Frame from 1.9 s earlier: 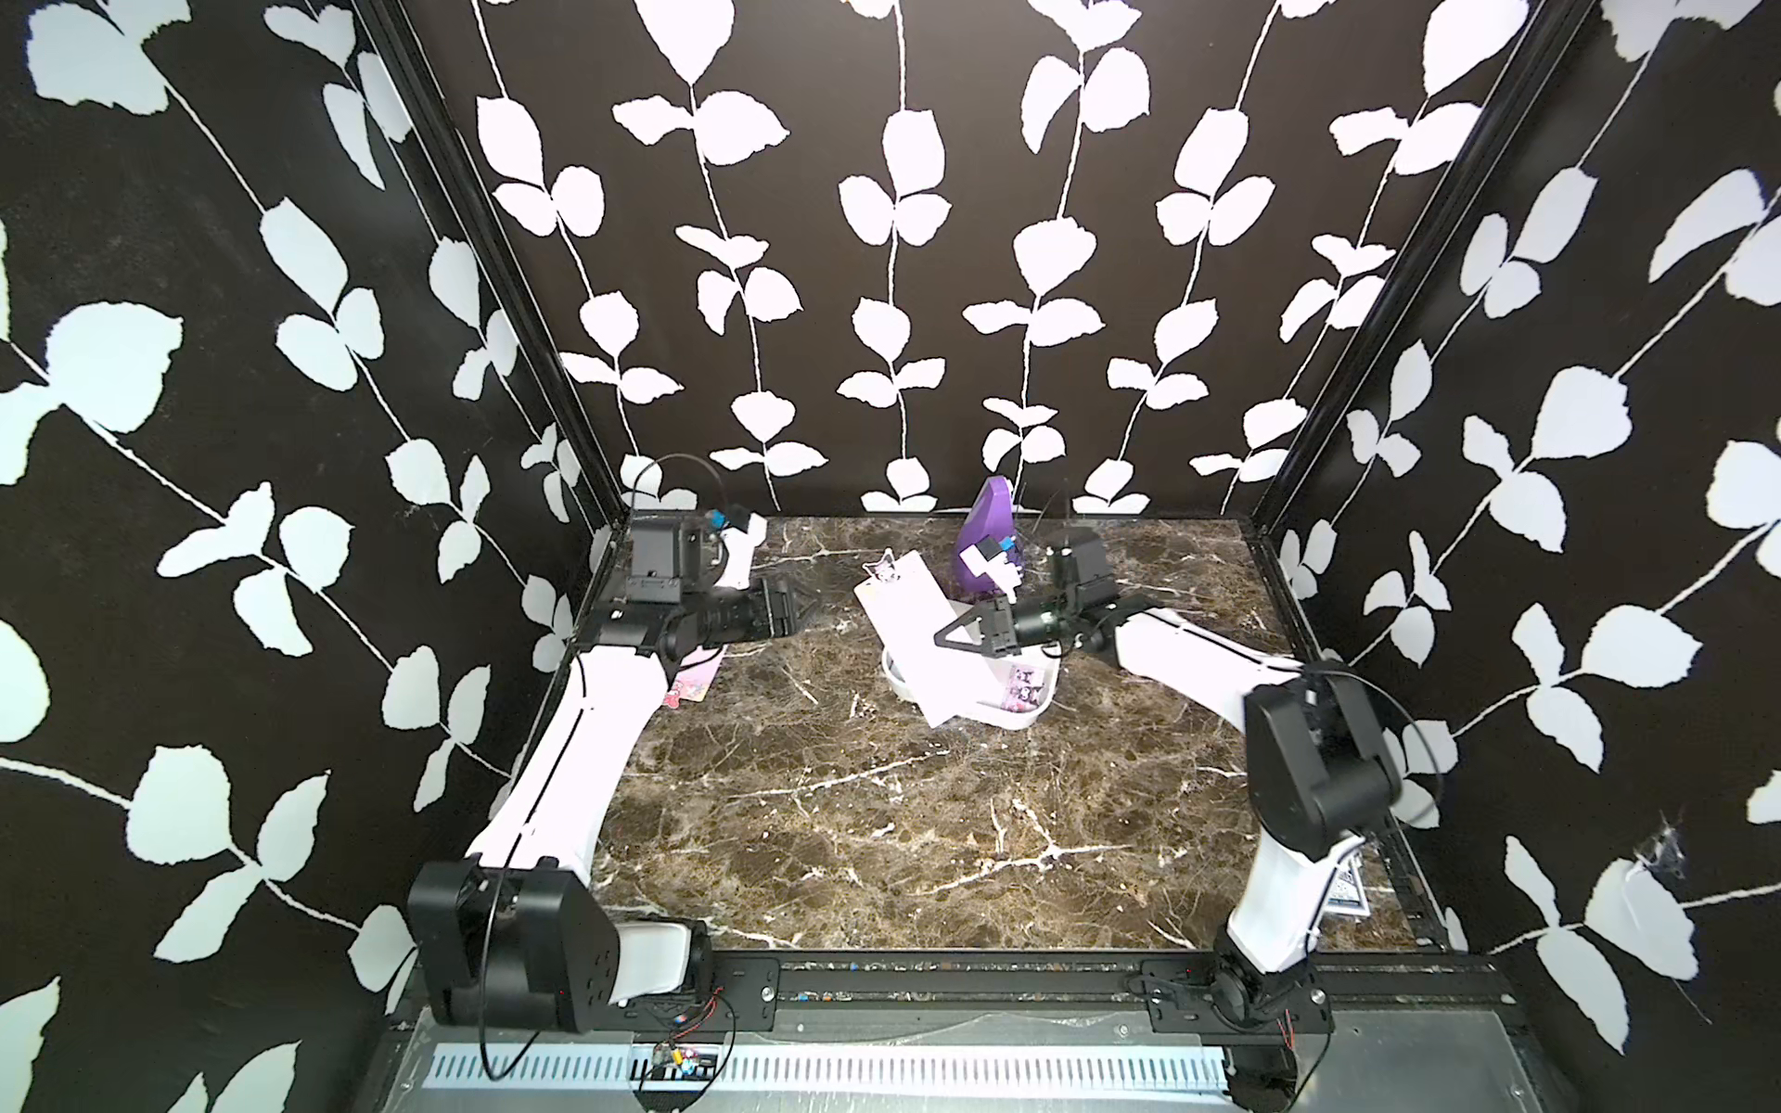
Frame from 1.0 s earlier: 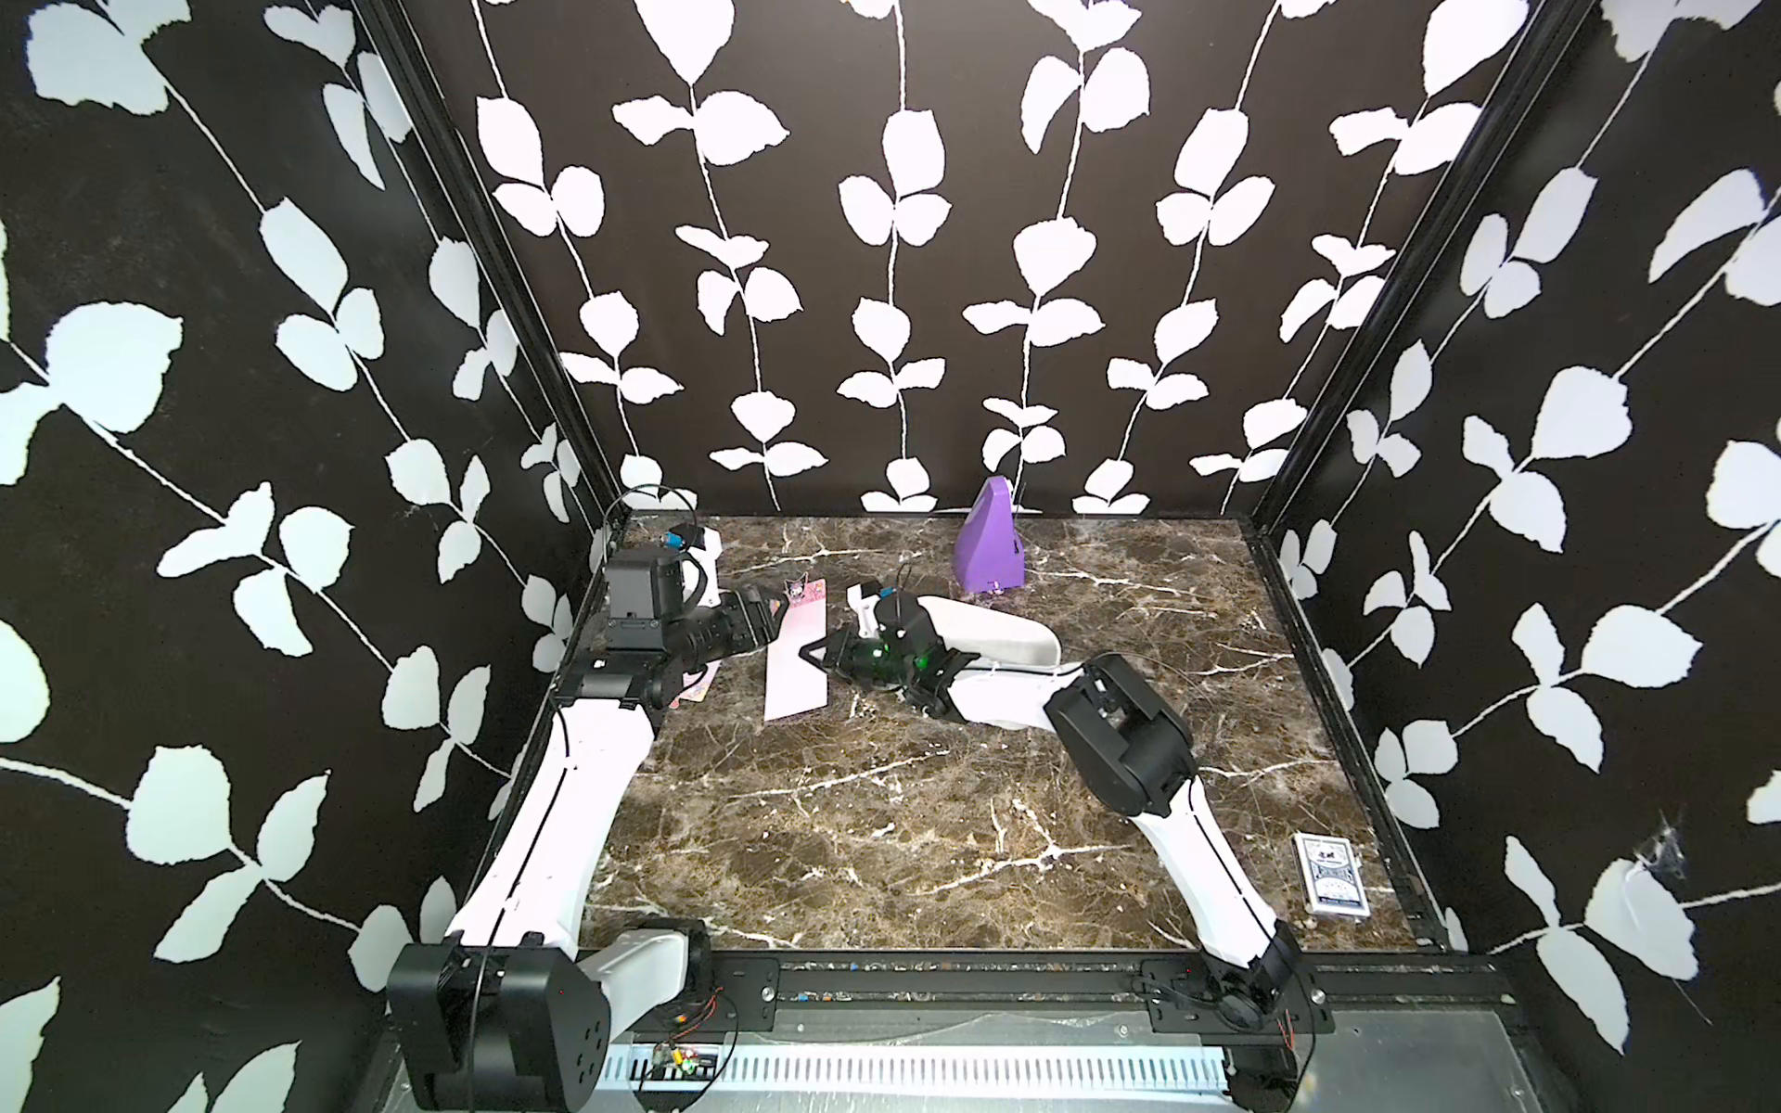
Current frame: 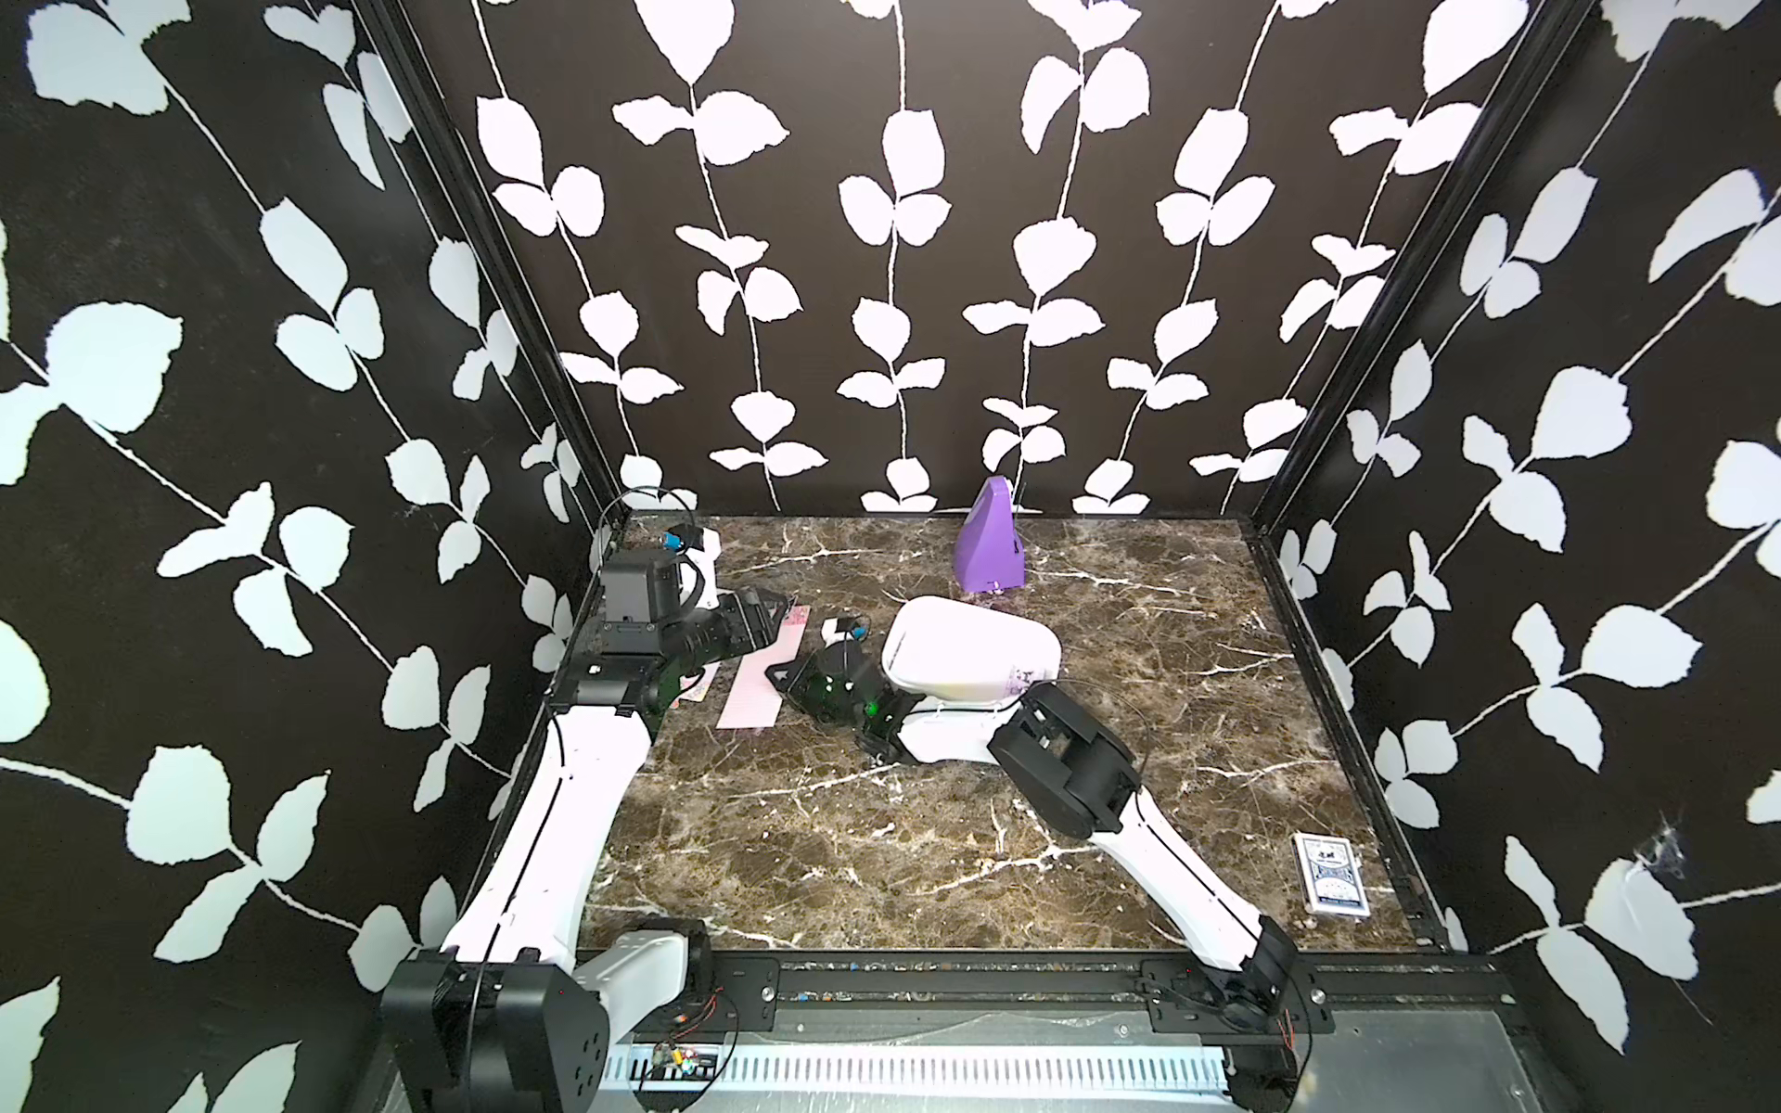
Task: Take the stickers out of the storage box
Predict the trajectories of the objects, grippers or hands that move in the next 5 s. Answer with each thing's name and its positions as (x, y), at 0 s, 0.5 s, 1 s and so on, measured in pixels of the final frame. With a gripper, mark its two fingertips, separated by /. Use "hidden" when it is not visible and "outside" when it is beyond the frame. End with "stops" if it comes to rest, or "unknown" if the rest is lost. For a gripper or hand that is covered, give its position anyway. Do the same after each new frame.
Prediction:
robot's left gripper: (746, 613)/(784, 602) (751, 615)/(786, 605) (753, 620)/(788, 608) (750, 624)/(785, 612) (755, 632)/(788, 618) (765, 661)/(796, 646) (805, 669)/(834, 656) (841, 683)/(870, 672) (864, 701)/(893, 692) (876, 681)/(904, 673) (882, 659)/(910, 652)
robot's right gripper: (768, 668)/(770, 670) (767, 665)/(785, 679) (768, 653)/(790, 669) (778, 655)/(801, 671) (780, 658)/(807, 670) (811, 638)/(843, 643) (873, 615)/(903, 617) (955, 637)/(985, 632) (978, 672)/(1011, 662) stops

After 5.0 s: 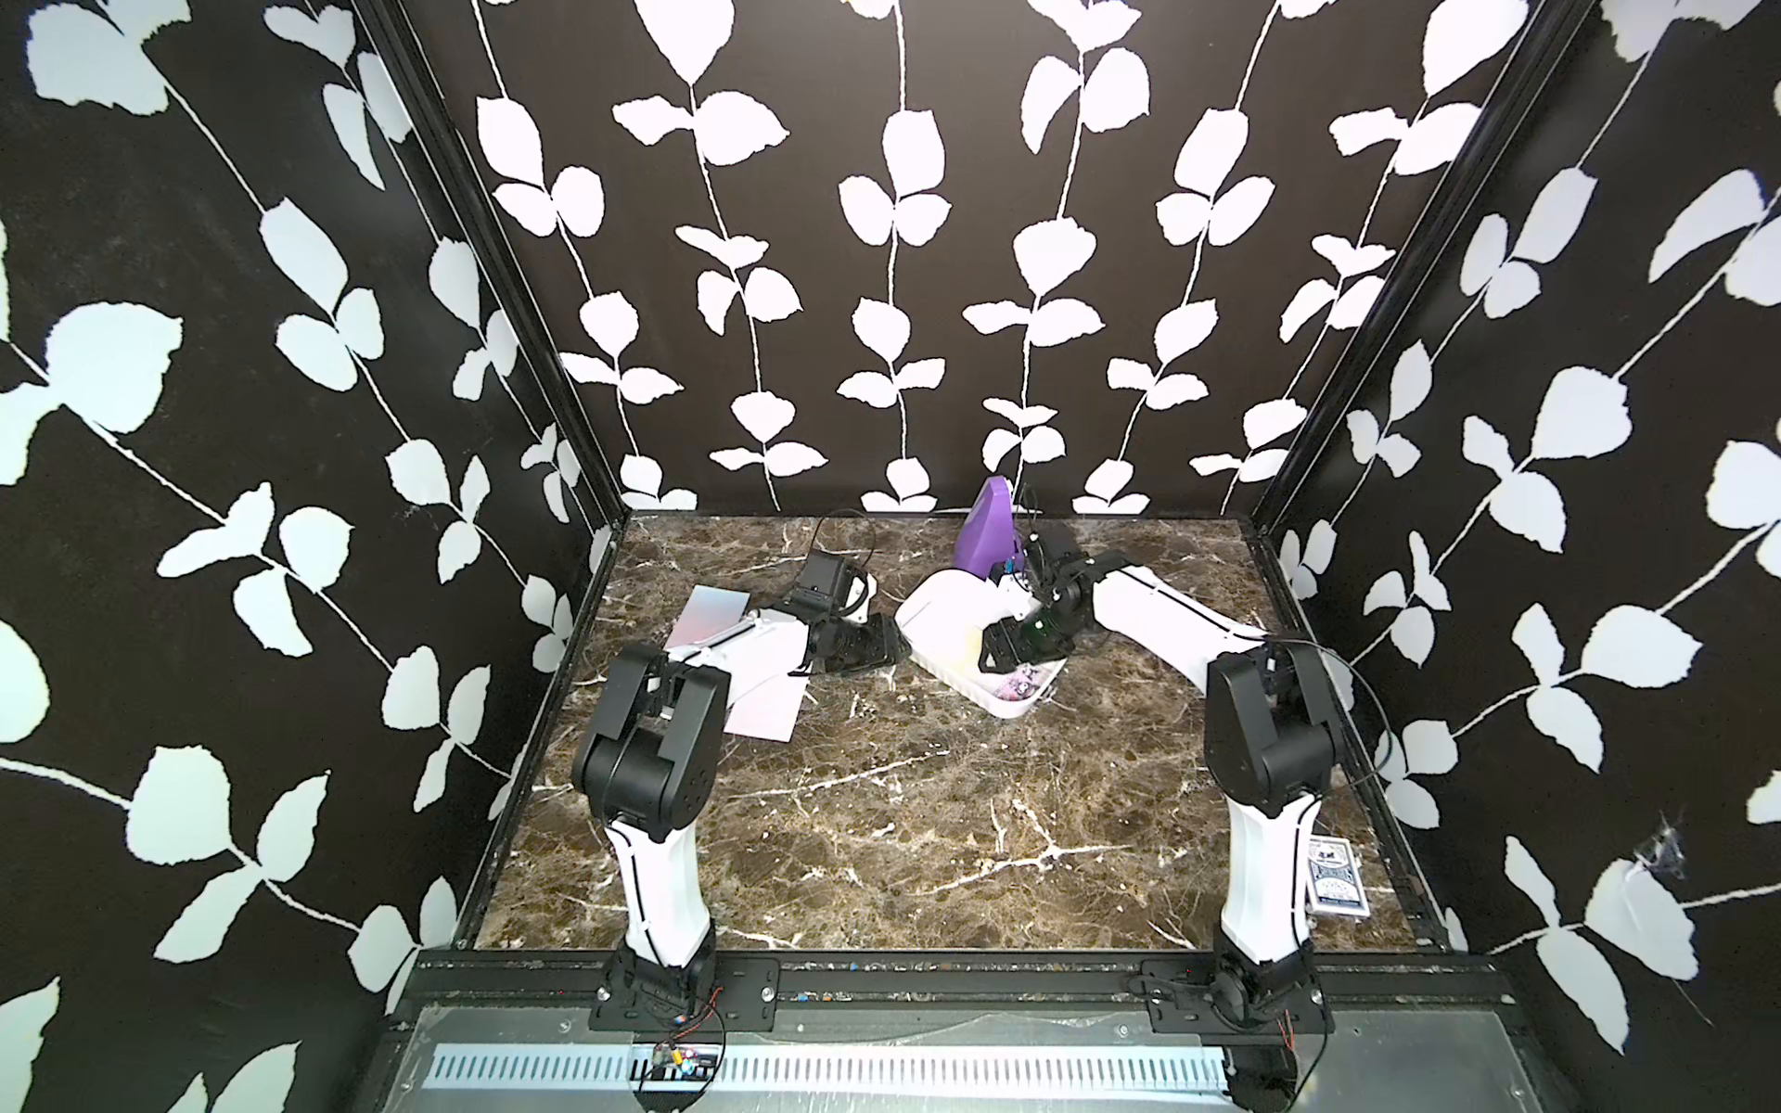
robot's left gripper: (882, 659)/(910, 652) (896, 649)/(924, 642) (901, 652)/(927, 645) (908, 647)/(925, 643) (914, 645)/(924, 642) (919, 645)/(926, 643) (920, 646)/(927, 644) (917, 648)/(925, 646) (907, 654)/(926, 651) (897, 629)/(914, 627) (906, 623)/(921, 622)

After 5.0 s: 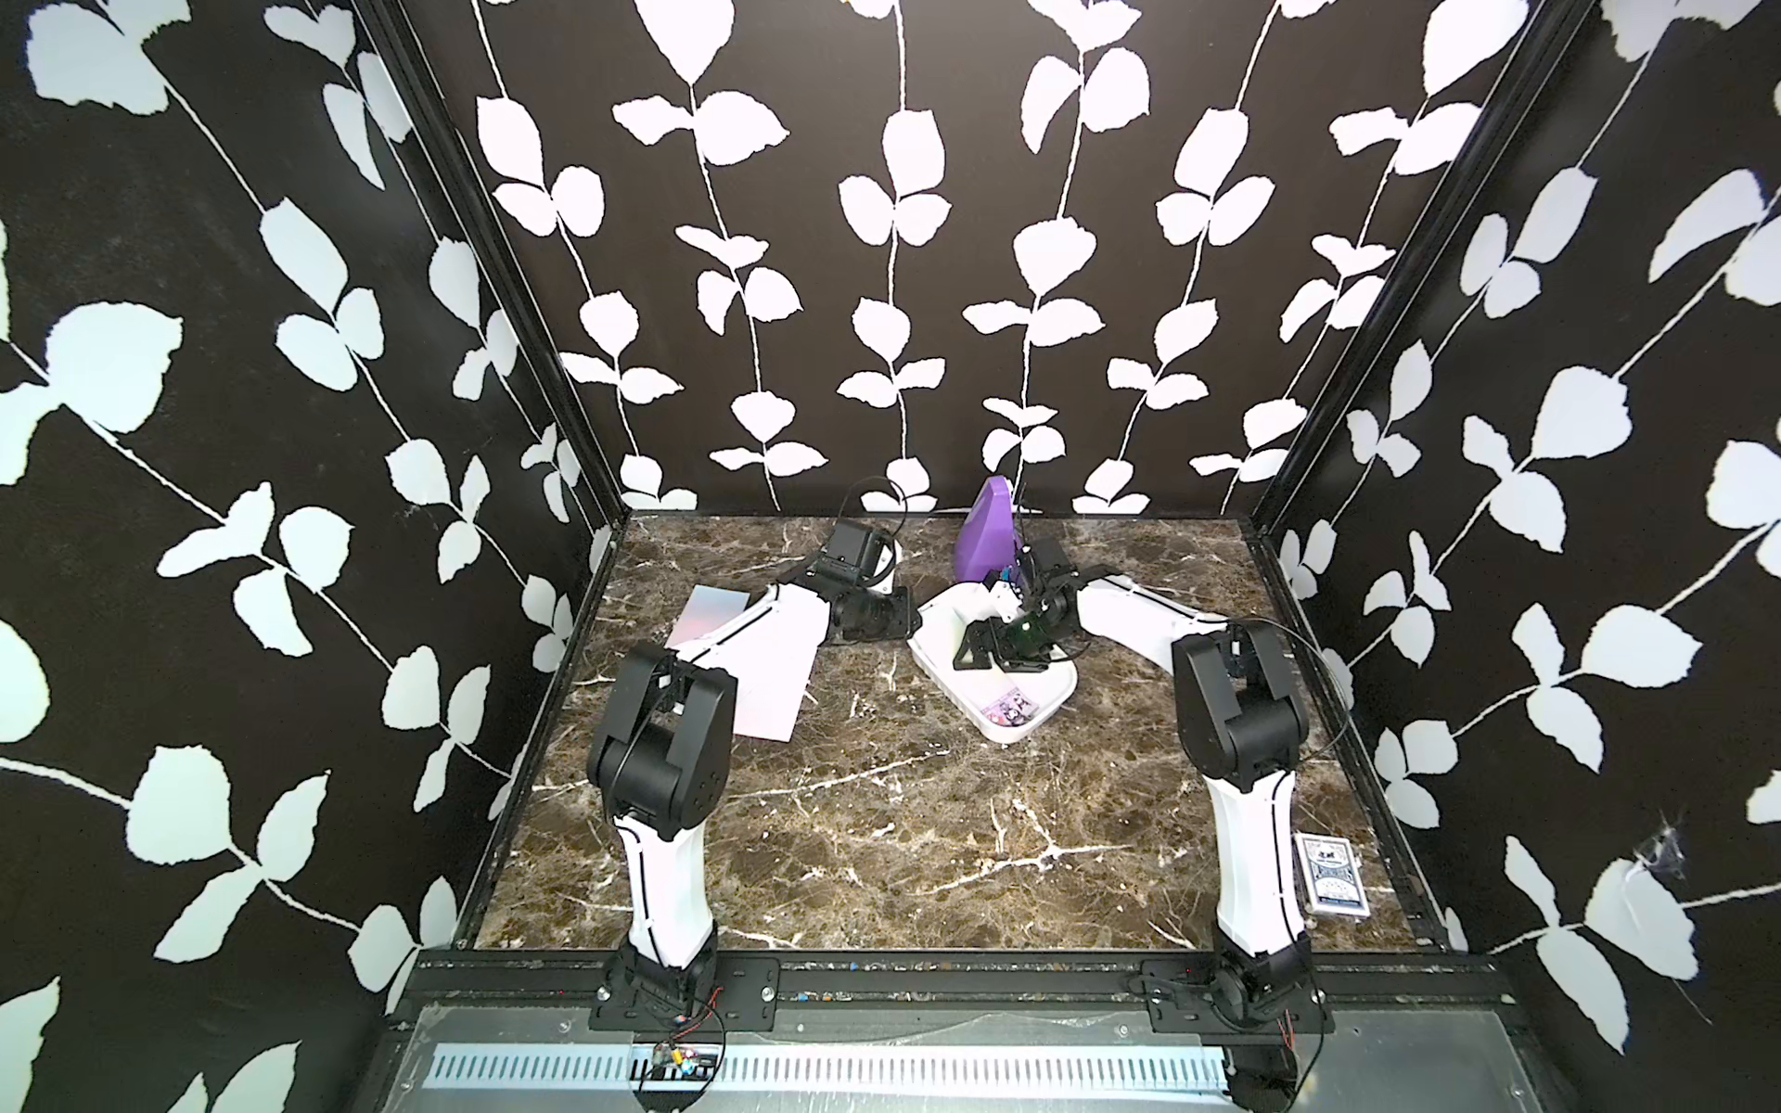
pastel rainbow sticker sheet: (980, 665) (980, 665) (980, 665) (980, 665) (980, 665) (980, 665) (980, 665) (982, 661) (998, 649) (991, 633) (993, 626)
robot's left gripper: (906, 625)/(921, 623) (905, 621)/(922, 620) (903, 623)/(921, 623) (905, 624)/(922, 623) (908, 619)/(925, 618) (913, 620)/(928, 619) (924, 616)/(925, 616) (926, 616)/(927, 616) (936, 604)/(937, 604) (941, 583)/(941, 583) (944, 579)/(945, 579)
robot's right gripper: (958, 665)/(998, 669) (958, 666)/(999, 669) (958, 666)/(999, 669) (959, 667)/(999, 669) (959, 666)/(999, 669) (959, 667)/(999, 669) (959, 667)/(999, 669) (966, 665)/(1007, 668) (1007, 636)/(1050, 641) (1004, 614)/(1035, 625) (997, 604)/(1019, 615)

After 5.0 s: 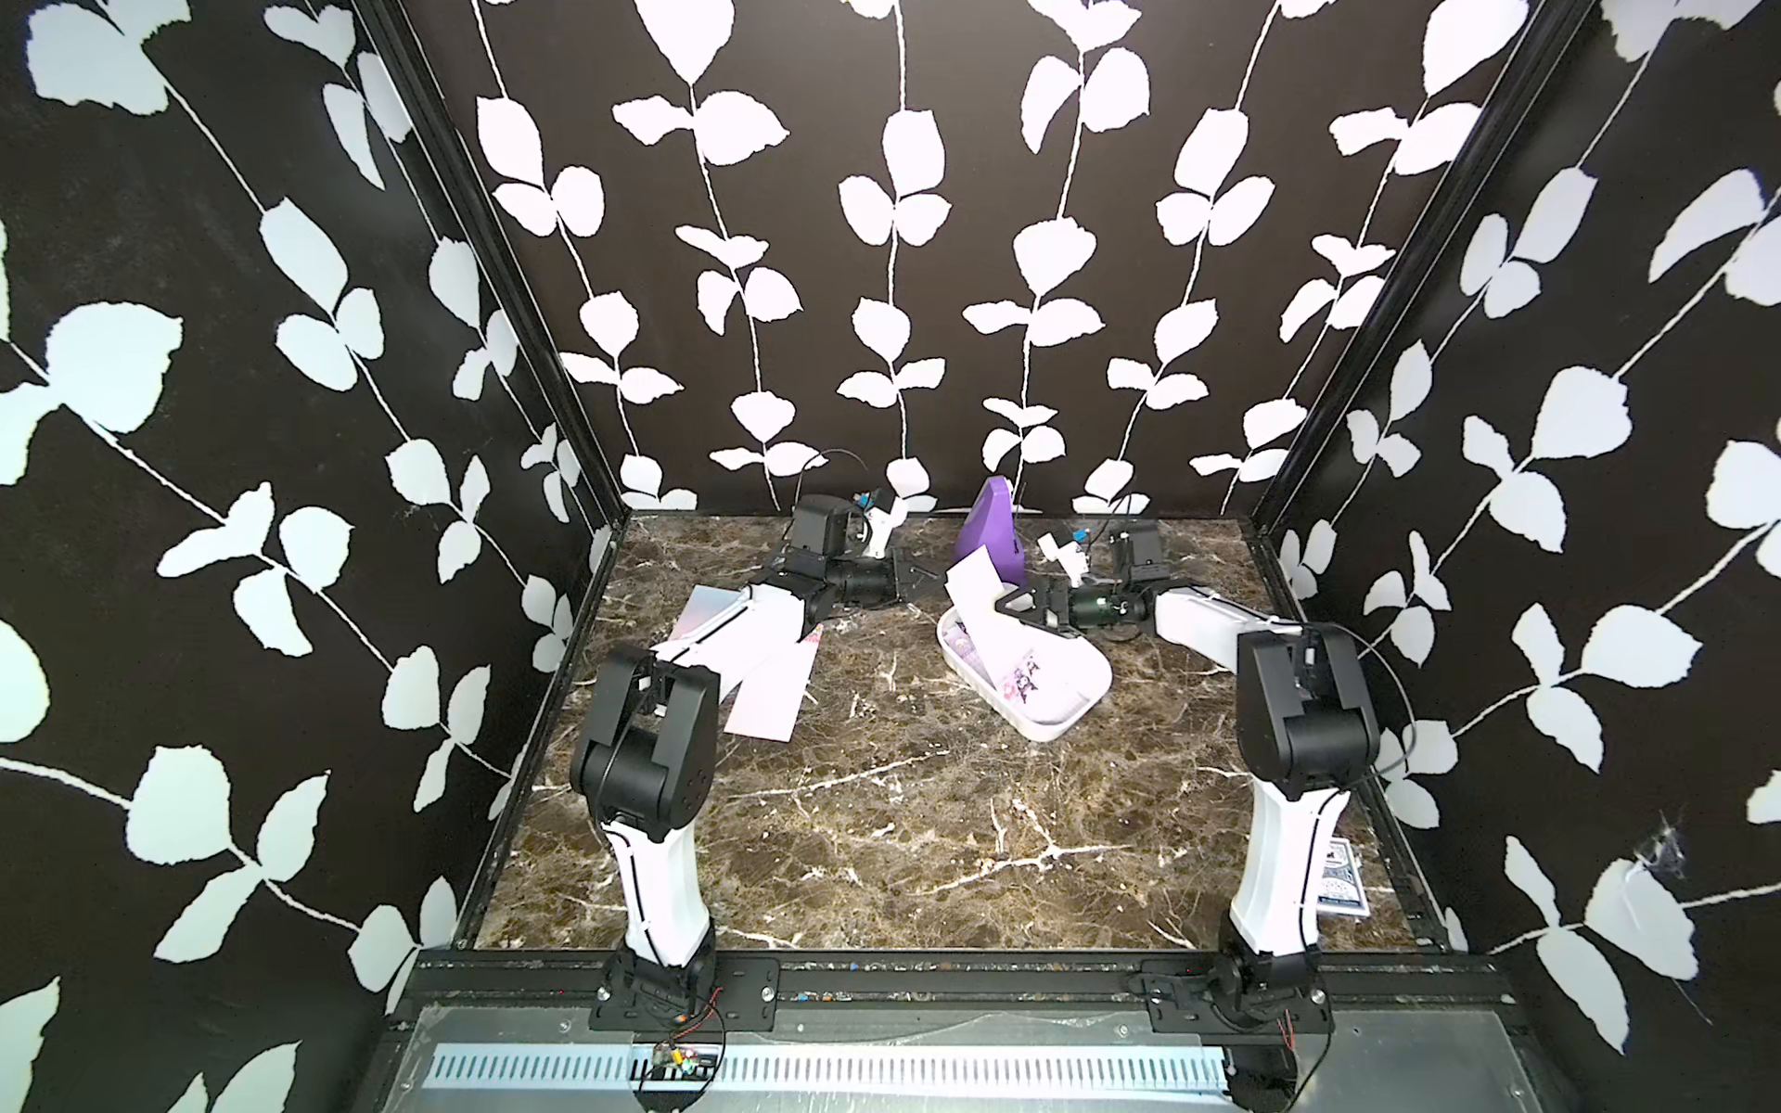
pastel rainbow sticker sheet: (993, 626) (993, 623) (995, 620) (996, 618) (963, 607) (868, 648) (854, 665) (849, 673) stops
robot's left gripper: (944, 579)/(945, 579) (945, 578)/(946, 578) (944, 578)/(944, 578) (926, 578)/(937, 575) (859, 579)/(877, 573) (827, 586)/(848, 581) stops
robot's right gripper: (996, 606)/(1018, 617) (996, 608)/(1005, 615) (1000, 614)/(1001, 615) (1004, 598)/(1005, 599) (978, 587)/(978, 588) (881, 631)/(882, 632) (869, 652)/(870, 653) (862, 658)/(865, 662) (858, 657)/(875, 676) (852, 633)/(887, 664) (868, 630)/(914, 654)

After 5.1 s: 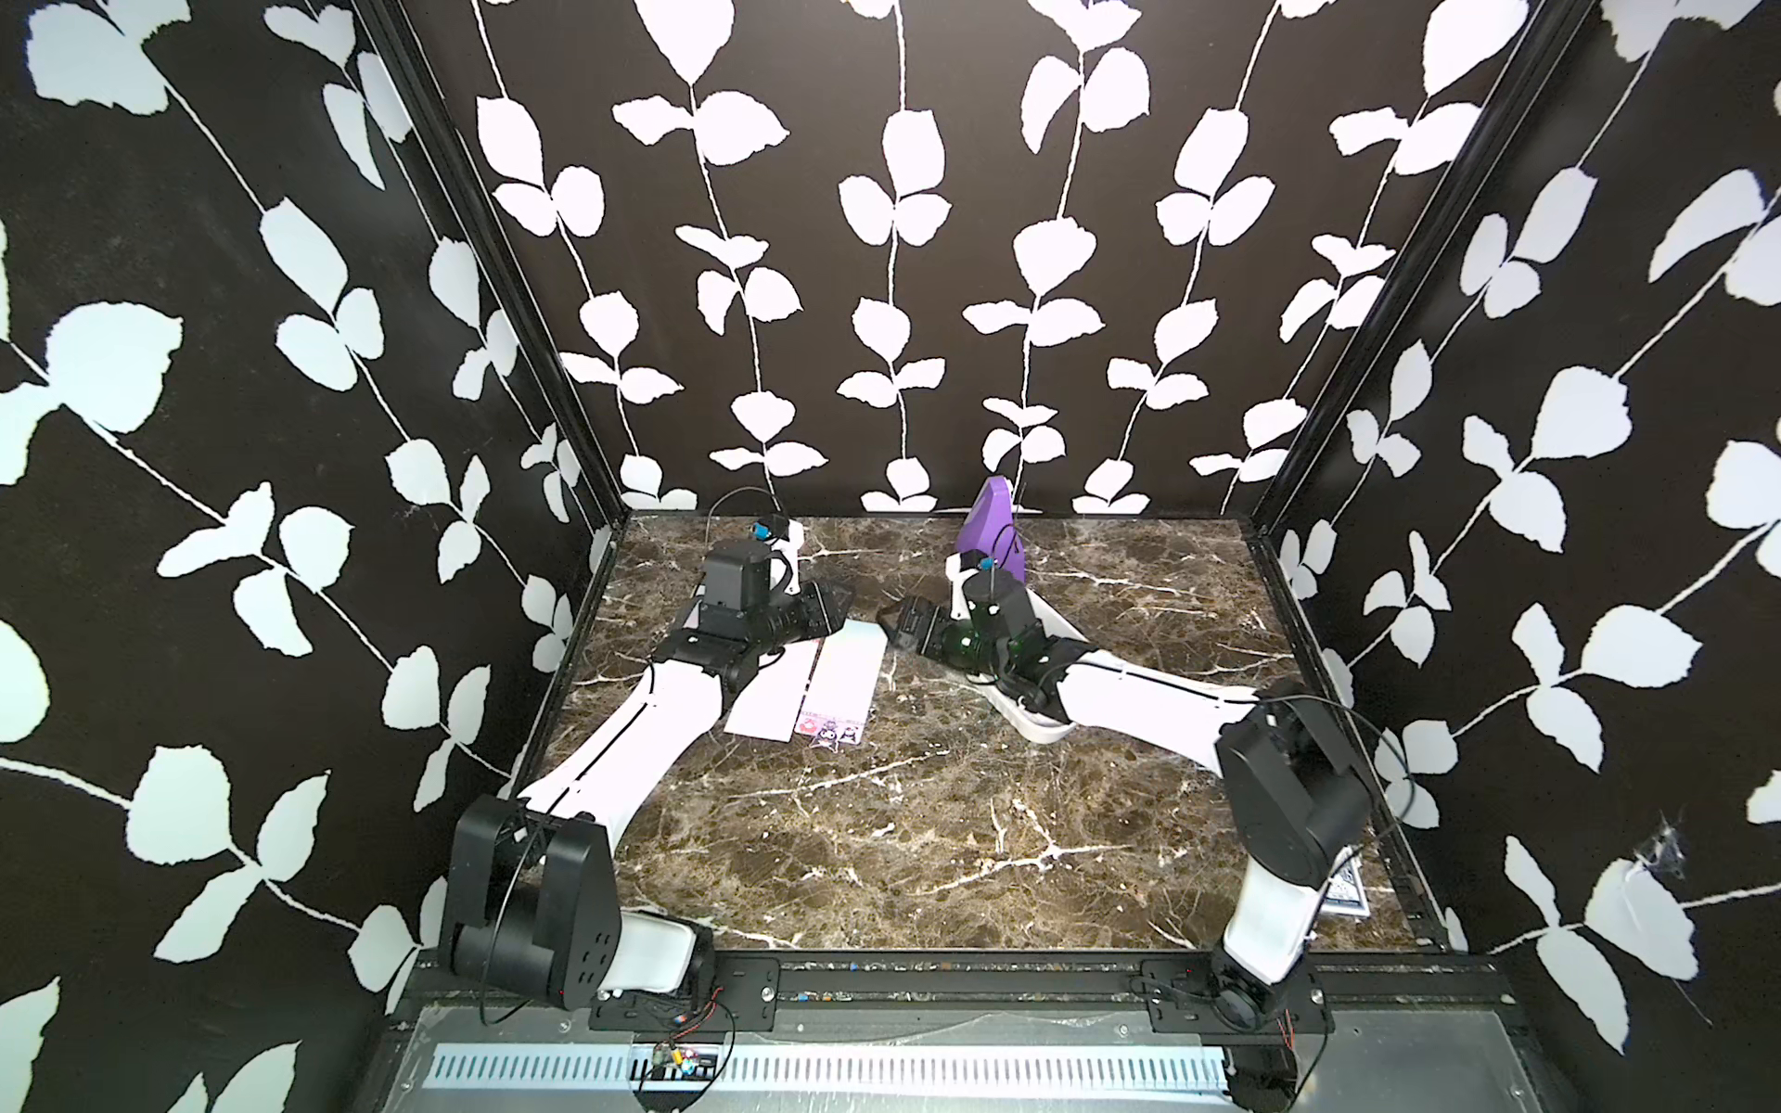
white storage box: (1030, 659) (1030, 659) (1035, 659) (1036, 659) (1051, 663) (1070, 668) stops
lilac sticker sheet: (1027, 665) (1027, 665) (1032, 662) (1033, 662) (1047, 666) stops
robot's left gripper: (833, 597)/(854, 593) (903, 623)/(923, 621) (924, 639)/(944, 635) (943, 641)/(963, 637) (972, 640)/(991, 637) (986, 644)/(1005, 641) (991, 647)/(1009, 644) (993, 646)/(1011, 643) (993, 645)/(1011, 642) (993, 646)/(1011, 643) (984, 624)/(1004, 621)
robot's right gripper: (880, 615)/(928, 634) (992, 617)/(1051, 623) (1014, 651)/(1071, 651) (1018, 650)/(1075, 647) (1035, 691)/(1095, 689) (1034, 670)/(1093, 672) (1035, 674)/(1092, 678) (1038, 673)/(1095, 674) (1029, 672)/(1084, 675) (1016, 663)/(1066, 670) (1016, 663)/(1066, 670)

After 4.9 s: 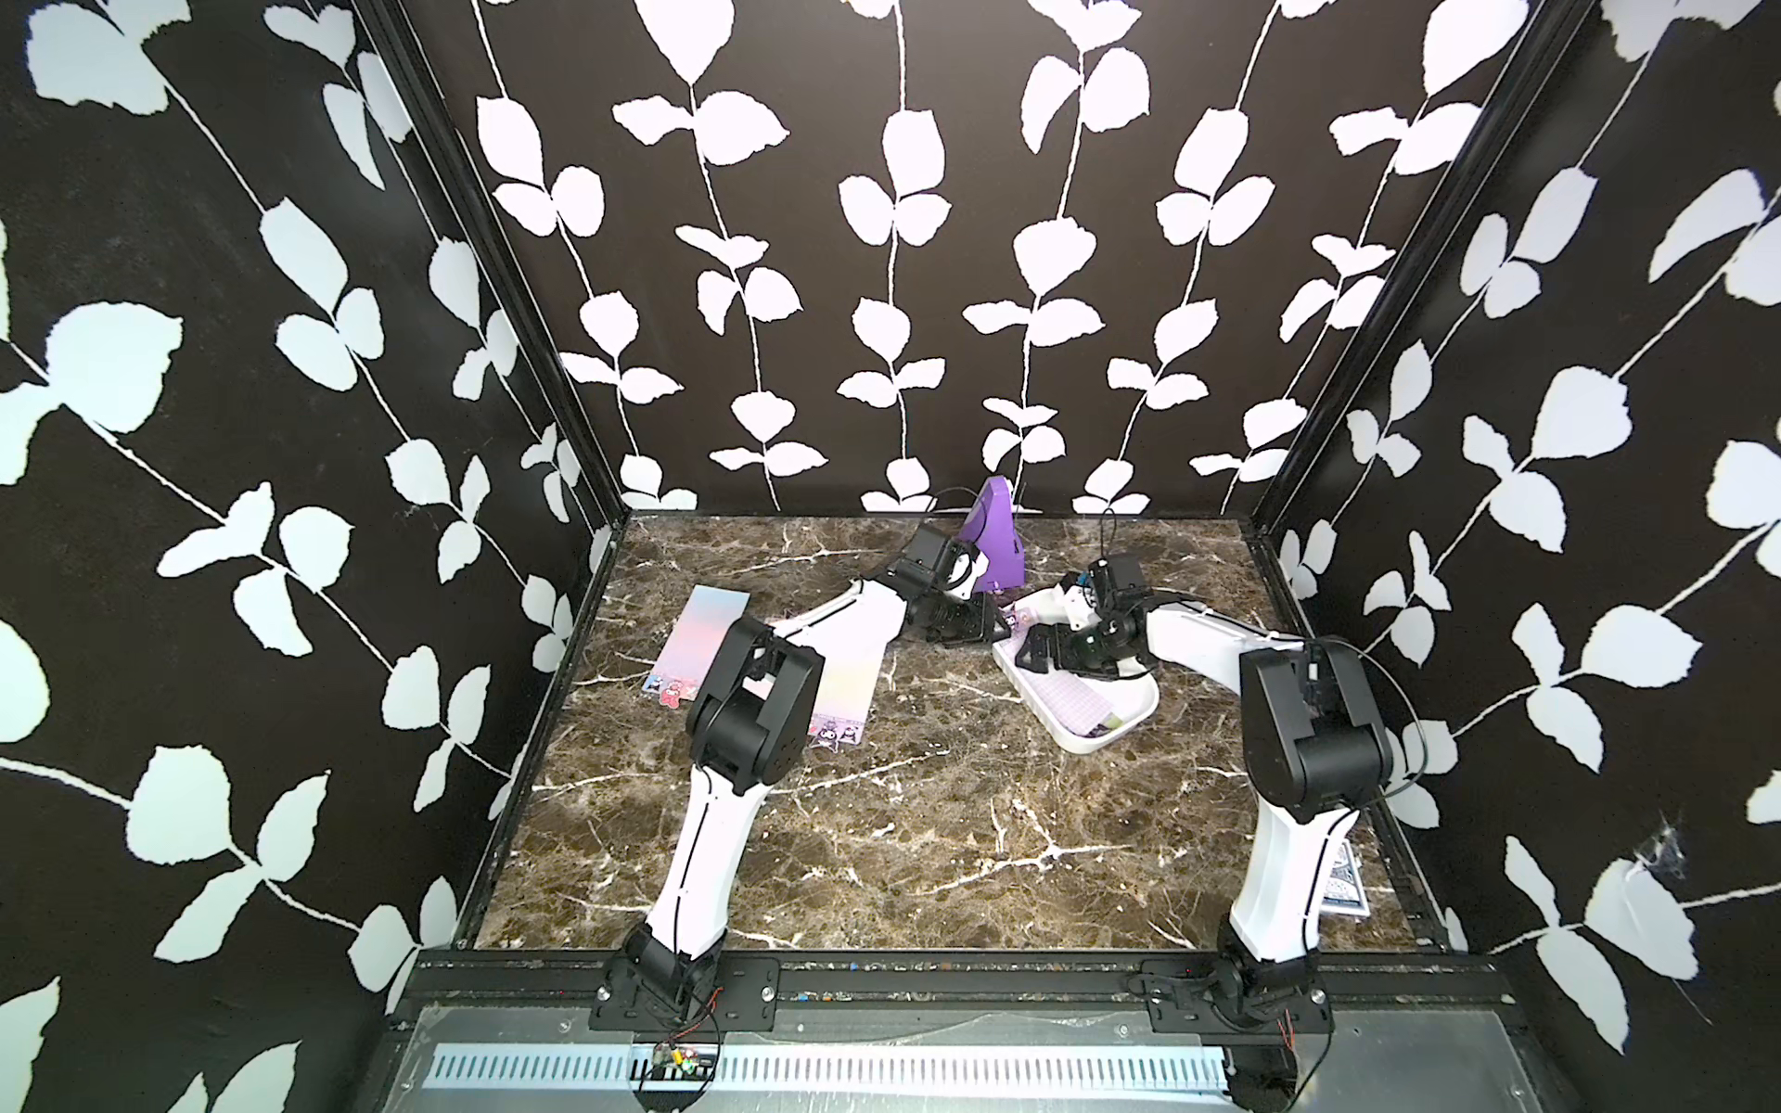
robot's right gripper: (1016, 663)/(1066, 670) (1016, 662)/(1066, 670) (1016, 662)/(1066, 670) (1015, 661)/(1065, 669) (1014, 661)/(1064, 668) (1013, 660)/(1063, 668) (1012, 659)/(1062, 667) (1012, 659)/(1062, 667) (1012, 659)/(1061, 666) (1020, 660)/(1070, 668) (1045, 642)/(1098, 652)

